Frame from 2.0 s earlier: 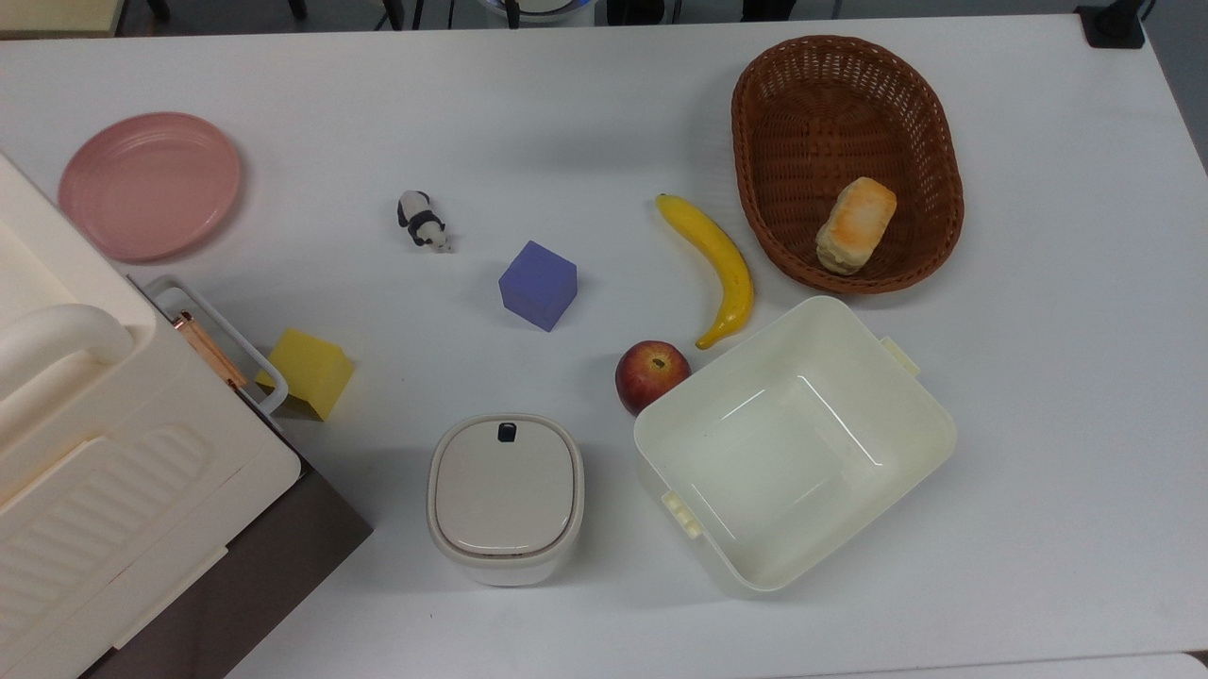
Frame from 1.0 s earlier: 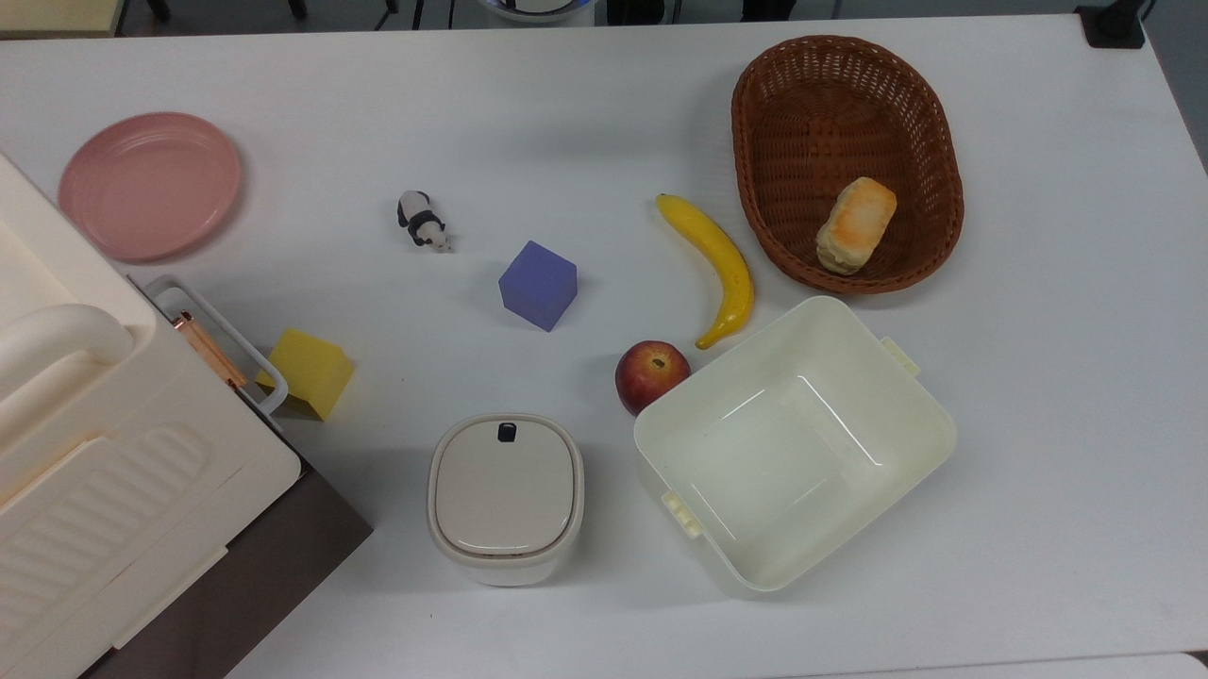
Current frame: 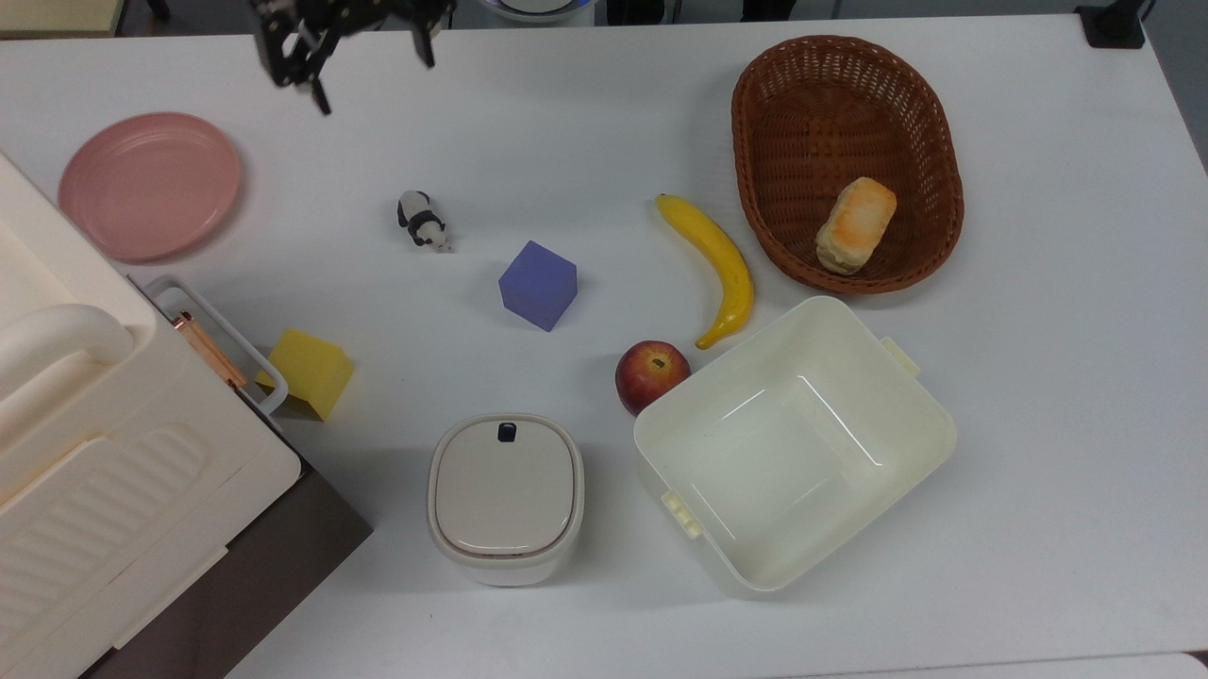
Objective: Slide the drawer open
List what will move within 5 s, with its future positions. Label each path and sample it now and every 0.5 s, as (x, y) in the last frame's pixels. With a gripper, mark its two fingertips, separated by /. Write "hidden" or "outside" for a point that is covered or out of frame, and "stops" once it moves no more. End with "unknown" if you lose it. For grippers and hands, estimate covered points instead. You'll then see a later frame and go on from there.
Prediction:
gripper: (329, 106)/(424, 65) (275, 214)/(368, 173) (246, 246)/(339, 207) (217, 276)/(313, 239) (200, 301)/(297, 265) (202, 317)/(298, 280) (211, 324)/(304, 287) (212, 331)/(305, 293) (214, 334)/(307, 295) (217, 336)/(310, 298) (225, 338)/(304, 305)

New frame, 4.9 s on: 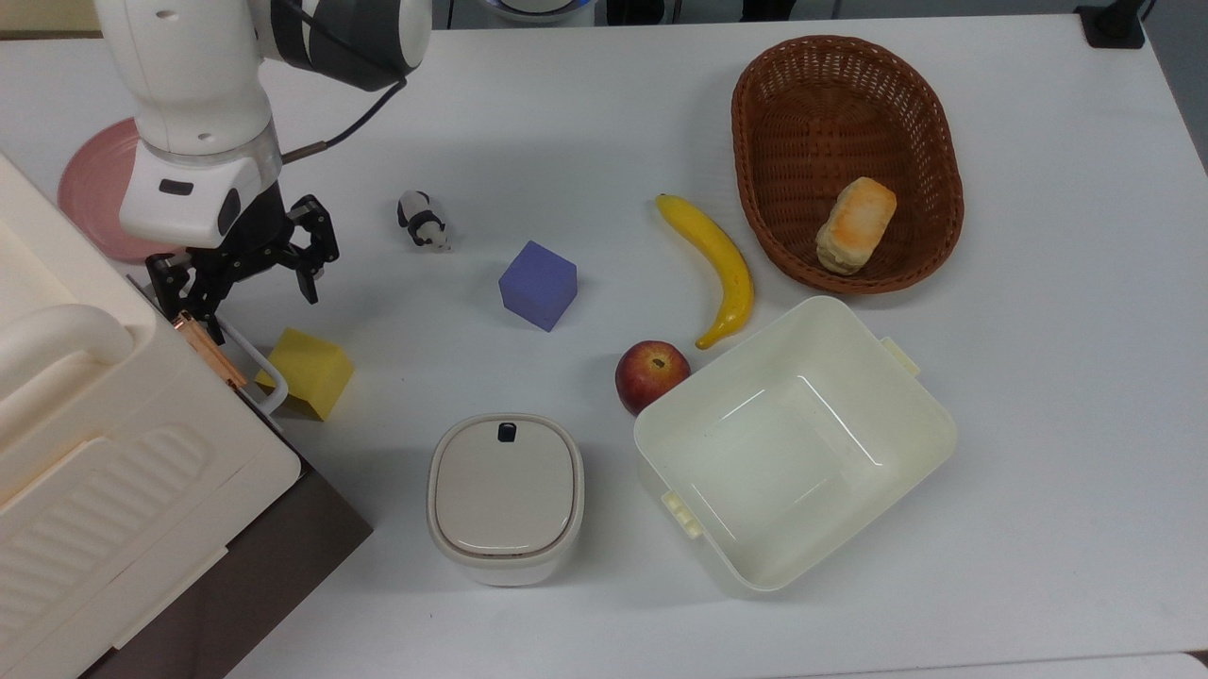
wooden drawer with white handle: (117, 430) (124, 424) (131, 419) (135, 416) (137, 415) (142, 411) (146, 407) (149, 405) (156, 399) (175, 383) (188, 370)
gripper: (221, 337)/(307, 301) (237, 338)/(292, 315) (242, 338)/(287, 319) (246, 337)/(284, 321) (250, 338)/(285, 324) (260, 338)/(289, 326) (266, 336)/(284, 328) (269, 335)/(282, 329) (275, 331)/(287, 326) (296, 313)/(308, 307) (309, 300)/(321, 294)

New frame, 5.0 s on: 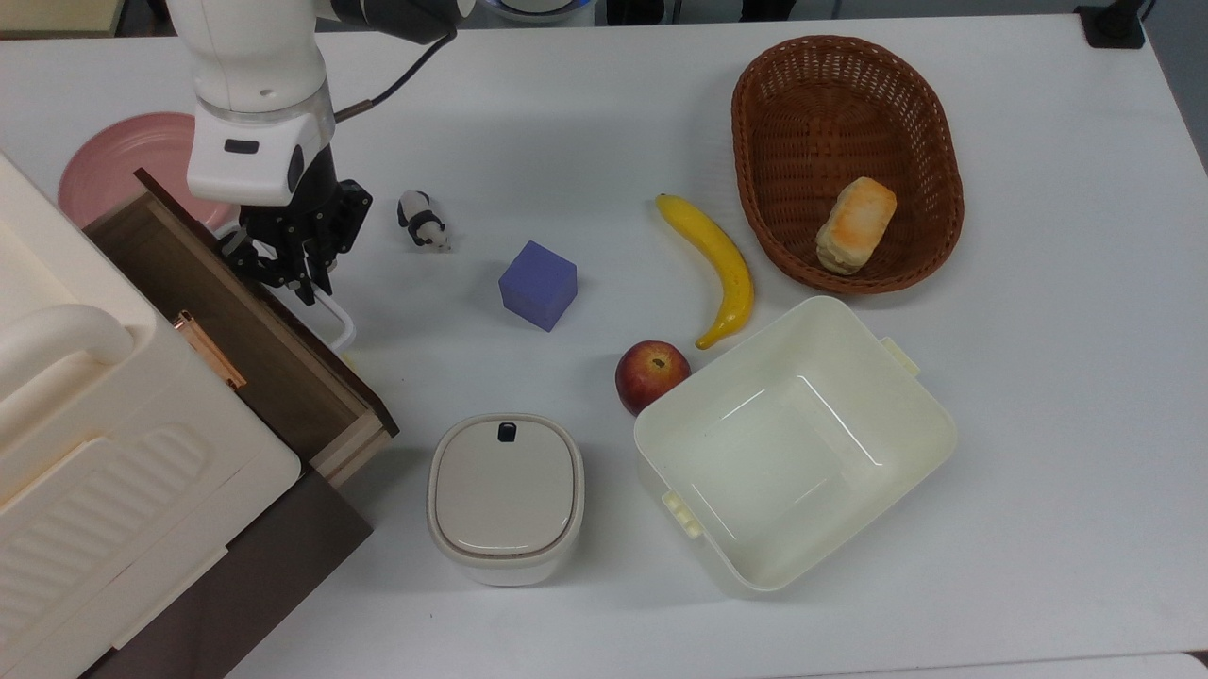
wooden drawer with white handle: (189, 370) (204, 362) (211, 360) (219, 354) (227, 350) stops
gripper: (309, 300)/(321, 294) (328, 295)/(339, 289) (334, 292)/(344, 287) (341, 288)/(351, 282) (349, 283)/(359, 277) (355, 283)/(364, 277) (366, 292)/(396, 274) (369, 297)/(420, 267) (339, 205)/(424, 175) (413, 125)/(516, 116) (476, 119)/(578, 122)

